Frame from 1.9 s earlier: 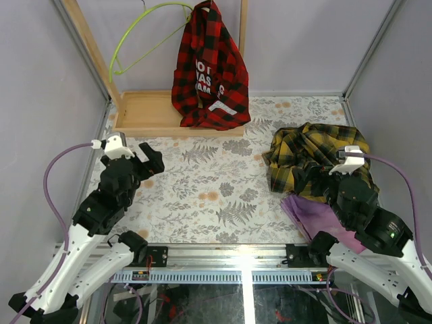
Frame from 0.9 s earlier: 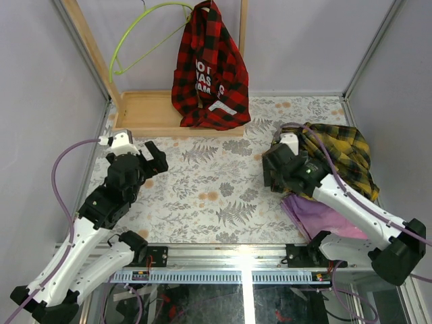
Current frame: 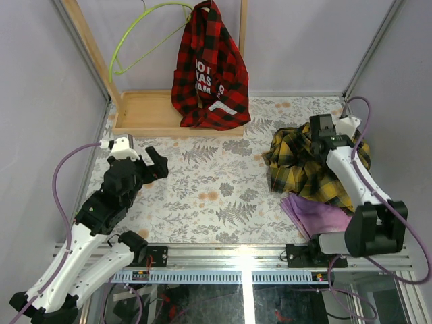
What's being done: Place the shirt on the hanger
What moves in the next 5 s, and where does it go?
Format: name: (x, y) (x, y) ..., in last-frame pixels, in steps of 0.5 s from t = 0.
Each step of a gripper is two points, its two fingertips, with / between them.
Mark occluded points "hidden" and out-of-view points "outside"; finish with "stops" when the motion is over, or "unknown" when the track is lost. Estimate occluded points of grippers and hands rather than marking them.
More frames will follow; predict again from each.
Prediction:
yellow plaid shirt: (319, 163) (318, 163) (317, 163) (285, 155) (241, 180) (231, 188) (231, 188) (231, 188) (228, 186) (222, 184) (211, 183)
left gripper: (149, 147)/(167, 159) (151, 148)/(169, 160) (153, 147)/(169, 161) (152, 146)/(167, 159) (145, 146)/(162, 157) (156, 143)/(172, 157) (171, 142)/(185, 160) (200, 160)/(206, 181) (195, 168)/(199, 182) (181, 164)/(187, 174) (173, 143)/(182, 165)
right gripper: (313, 154)/(324, 147) (323, 154)/(328, 153) (327, 138)/(331, 135) (257, 141)/(261, 137) (217, 162)/(229, 149) (252, 157)/(286, 152) (273, 191)/(289, 171) (276, 205)/(282, 179) (273, 207)/(278, 180) (261, 207)/(265, 181) (229, 205)/(231, 180)

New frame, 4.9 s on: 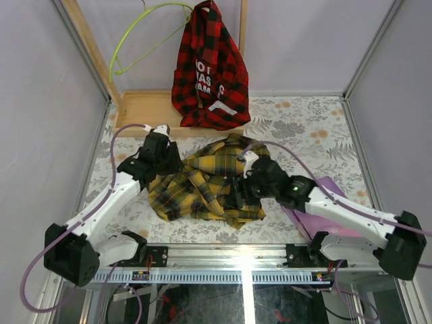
yellow plaid shirt: (211, 183) (211, 183) (211, 183) (221, 160) (253, 121) (256, 163) (255, 190) (255, 201) stops
left gripper: (175, 144)/(182, 166) (164, 136)/(178, 157) (158, 134)/(176, 154) (143, 131)/(170, 145) (127, 126)/(162, 135) (130, 126)/(166, 136) (157, 133)/(183, 150) (187, 149)/(219, 163) (223, 164)/(264, 181) (245, 171)/(283, 190) (248, 170)/(268, 180)
right gripper: (231, 205)/(234, 180) (218, 206)/(218, 181) (215, 196)/(216, 182) (236, 135)/(237, 129) (270, 31)/(273, 25) (218, 56)/(220, 51) (235, 138)/(240, 123) (261, 169)/(270, 144) (278, 173)/(294, 148) (280, 179)/(303, 159) (278, 180)/(303, 161)

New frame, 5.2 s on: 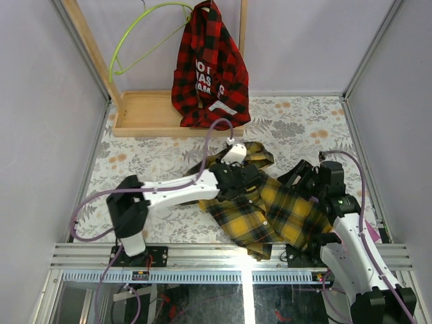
yellow plaid shirt: (255, 200) (250, 197) (250, 197) (250, 197) (250, 197) (251, 188) (264, 149) (284, 132) (265, 156) (266, 165) (266, 165)
left gripper: (248, 167)/(257, 172) (201, 151)/(206, 155) (195, 149)/(200, 152) (190, 149)/(195, 152) (193, 148)/(197, 151) (193, 133)/(198, 136) (184, 58)/(190, 61) (166, 45)/(175, 49) (196, 105)/(216, 119) (206, 129)/(243, 132) (211, 135)/(247, 135)
right gripper: (277, 180)/(303, 160) (270, 172)/(299, 155) (263, 173)/(288, 155) (248, 171)/(263, 151) (251, 164)/(252, 147) (264, 137)/(265, 132) (289, 66)/(291, 60) (283, 36)/(286, 30) (263, 65)/(265, 59) (259, 87)/(262, 82) (261, 90)/(264, 86)

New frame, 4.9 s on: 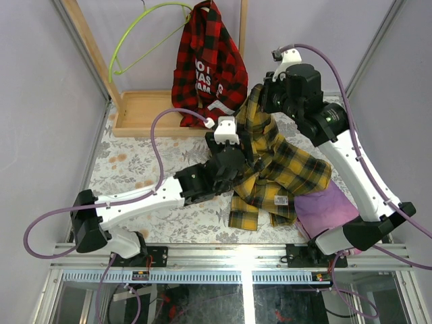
yellow plaid shirt: (266, 165) (265, 166) (266, 166) (265, 163) (259, 148) (237, 104) (222, 132) (224, 180) (220, 182) (217, 183) (216, 182)
left gripper: (209, 134)/(246, 134) (219, 142)/(257, 143) (214, 139)/(250, 138) (207, 129)/(231, 128) (207, 100)/(213, 101) (182, 29)/(190, 31) (187, 70)/(193, 71) (204, 158)/(209, 162) (203, 153)/(209, 169) (202, 146)/(208, 170) (201, 162)/(205, 182)
right gripper: (261, 90)/(264, 85) (261, 94)/(263, 89) (263, 96)/(266, 92) (263, 97)/(266, 92) (263, 80)/(266, 75) (270, 26)/(274, 21) (257, 67)/(260, 62) (250, 151)/(253, 145) (254, 168)/(256, 150) (253, 177)/(258, 150) (255, 182)/(257, 156)

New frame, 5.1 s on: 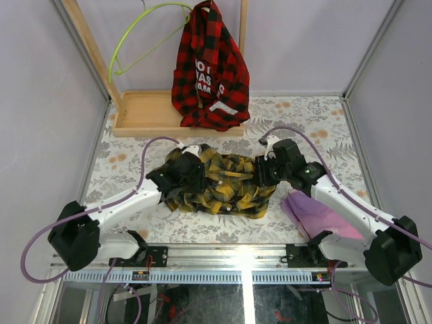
green clothes hanger: (145, 34) (145, 34) (145, 34) (145, 34) (146, 34) (153, 37) (154, 36) (142, 46) (132, 73) (163, 114) (189, 144)
left gripper: (200, 166)/(205, 185) (192, 134)/(203, 157) (153, 77)/(174, 92) (106, 25)/(127, 53) (102, 32)/(132, 56) (124, 33)/(153, 53) (144, 38)/(149, 43) (136, 46)/(139, 50) (127, 74)/(131, 78) (160, 113)/(163, 117) (188, 143)/(191, 146)
right gripper: (255, 184)/(257, 157) (250, 174)/(252, 148) (256, 184)/(260, 159) (257, 188)/(262, 163) (257, 189)/(261, 164) (256, 192)/(261, 167) (256, 192)/(261, 167) (256, 192)/(261, 167) (256, 193)/(262, 167) (239, 171)/(254, 148) (222, 147)/(243, 127)

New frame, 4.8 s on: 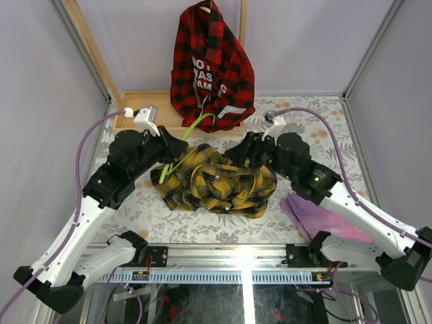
green clothes hanger: (187, 144) (194, 146) (197, 147) (219, 149) (243, 157) (258, 183) (260, 196) (255, 196) (244, 194) (232, 198) (225, 201)
left gripper: (185, 142)/(188, 145) (195, 146)/(197, 149) (199, 148)/(202, 151) (199, 144)/(213, 154) (179, 136)/(200, 155) (192, 148)/(204, 174) (212, 168)/(216, 191) (221, 181)/(222, 195) (219, 187)/(222, 194) (210, 192)/(212, 196) (205, 195)/(208, 198)
right gripper: (225, 154)/(248, 133) (214, 135)/(231, 115) (209, 125)/(221, 110) (210, 124)/(215, 117) (224, 132)/(227, 128) (234, 165)/(236, 162) (237, 183)/(239, 180) (235, 187)/(237, 181) (244, 200)/(245, 178) (257, 208)/(260, 189) (262, 208)/(266, 197)

